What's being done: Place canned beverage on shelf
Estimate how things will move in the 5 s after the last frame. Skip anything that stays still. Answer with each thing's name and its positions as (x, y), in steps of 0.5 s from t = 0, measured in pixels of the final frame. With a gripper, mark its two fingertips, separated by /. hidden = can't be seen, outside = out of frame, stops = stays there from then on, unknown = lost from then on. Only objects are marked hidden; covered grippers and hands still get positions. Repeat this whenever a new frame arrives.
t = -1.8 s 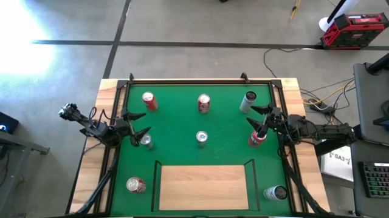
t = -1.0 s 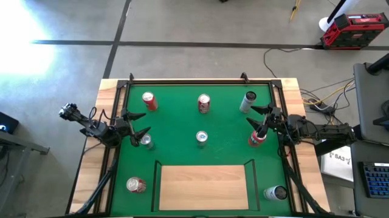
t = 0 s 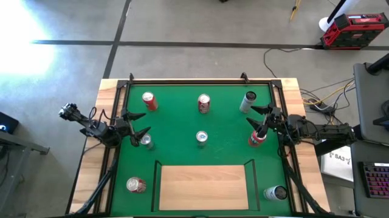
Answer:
robot's left gripper: (146, 115)/(151, 127) (142, 110)/(146, 124) (130, 94)/(136, 103) (148, 94)/(159, 106) (157, 87)/(169, 93) (152, 96)/(164, 94) (141, 100)/(155, 99) (140, 102)/(155, 100) (141, 101)/(156, 99) (142, 103)/(156, 100) (147, 101)/(157, 99)

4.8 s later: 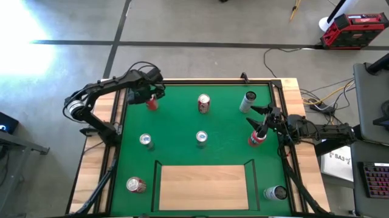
red soda can: (151, 101) (153, 102) (160, 108) (165, 118) (172, 131) (178, 147) (180, 166) hidden hidden hidden hidden
robot's left gripper: (145, 102)/(157, 99) (147, 103)/(157, 100) (153, 107)/(163, 102) (160, 119)/(170, 113) (167, 132)/(177, 127) (175, 147)/(187, 141) (173, 168)/(183, 160) (173, 188)/(182, 177) (176, 197)/(184, 184) (170, 203)/(179, 190) (170, 202)/(180, 190)

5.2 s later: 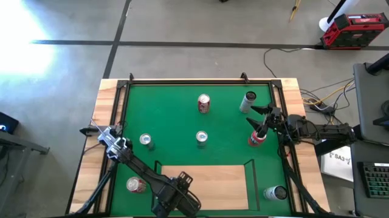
robot's left gripper: (172, 202)/(181, 190) (173, 204)/(184, 191) (169, 206)/(182, 191) (167, 196)/(185, 193) (168, 193)/(184, 195) (169, 196)/(183, 194) (168, 198)/(182, 195) (168, 197)/(182, 193) (166, 197)/(185, 192) (176, 177)/(194, 175) (184, 154)/(201, 156)

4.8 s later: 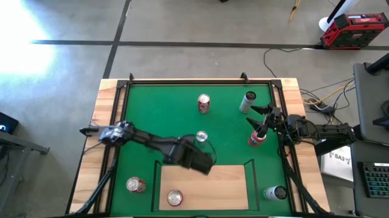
slim silver can: hidden (146, 142) hidden hidden hidden hidden hidden (194, 167) (192, 173) (192, 178) (192, 178)
robot's left gripper: (183, 158)/(201, 160) (169, 145)/(186, 146) (139, 143)/(154, 140) (138, 144)/(153, 141) (140, 142)/(153, 139) (144, 142)/(153, 140) (157, 137)/(167, 137) (182, 149)/(192, 150) (184, 169)/(195, 169) (184, 173)/(194, 171) (183, 174)/(194, 171)

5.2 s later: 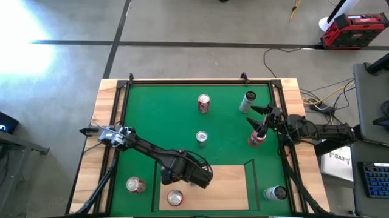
slim silver can: (192, 178) hidden hidden hidden hidden hidden hidden hidden (188, 176) (190, 181) (192, 187)
robot's left gripper: (182, 175)/(193, 171) (183, 172)/(194, 170) (180, 172)/(192, 171) (177, 171)/(188, 170) (175, 171)/(189, 170) (177, 174)/(193, 169) (178, 179)/(192, 170) (179, 180)/(190, 172) (183, 182)/(192, 176) (187, 188)/(196, 183) (188, 195)/(198, 190)

